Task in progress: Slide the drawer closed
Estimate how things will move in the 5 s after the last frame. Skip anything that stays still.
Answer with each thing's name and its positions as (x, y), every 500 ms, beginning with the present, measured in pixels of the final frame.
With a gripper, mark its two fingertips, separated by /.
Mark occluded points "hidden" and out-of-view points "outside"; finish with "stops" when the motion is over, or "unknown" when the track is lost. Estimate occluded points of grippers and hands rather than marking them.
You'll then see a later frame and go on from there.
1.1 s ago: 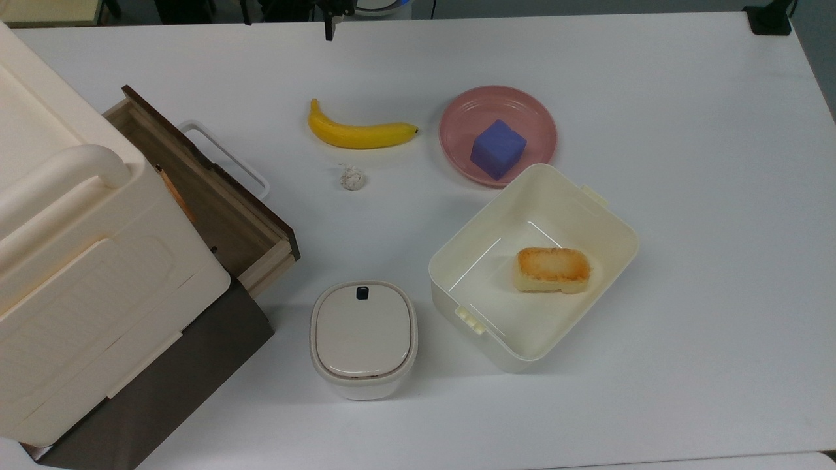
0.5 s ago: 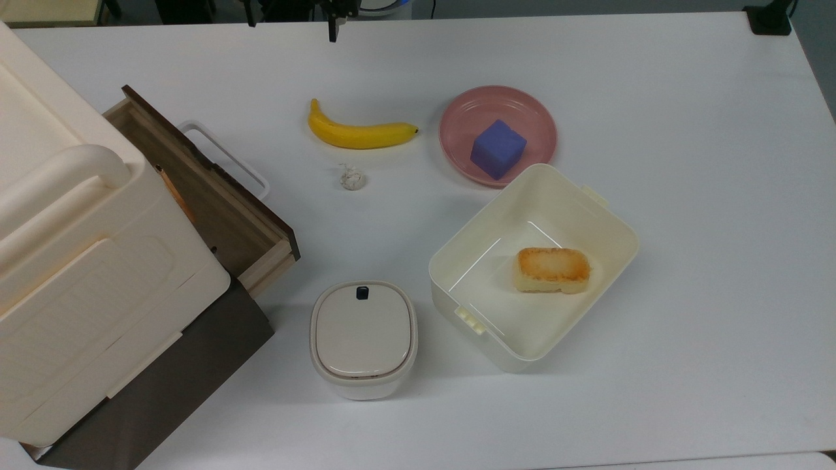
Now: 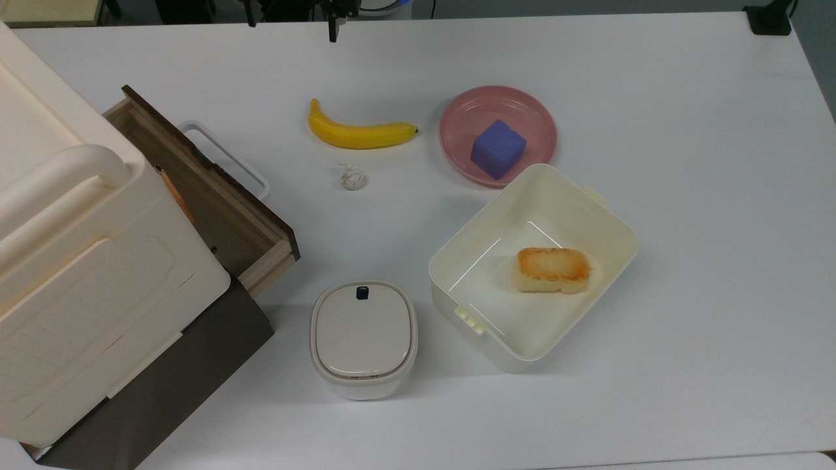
brown wooden drawer with white handle: (167, 215) (167, 215) (167, 215) (167, 215) (167, 215) (167, 215) (167, 215) (167, 215) (155, 224) (129, 244) (110, 260)
gripper: (257, 22)/(330, 37) (260, 20)/(333, 35) (261, 21)/(333, 35) (265, 23)/(336, 37) (280, 27)/(325, 36) (298, 67)/(299, 67) (301, 121)/(301, 121) (279, 161)/(280, 161) (249, 190)/(249, 190) (187, 193)/(187, 193) (174, 191)/(174, 192)

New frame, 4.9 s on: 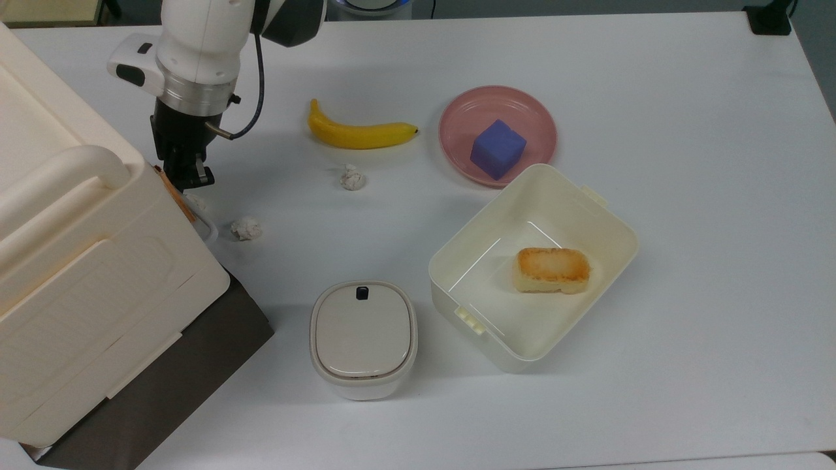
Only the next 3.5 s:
gripper: (174, 192)/(175, 192) (195, 170)/(195, 171) (267, 82)/(268, 82) (289, 46)/(289, 46) (267, 29)/(312, 40) (255, 16)/(327, 33) stops

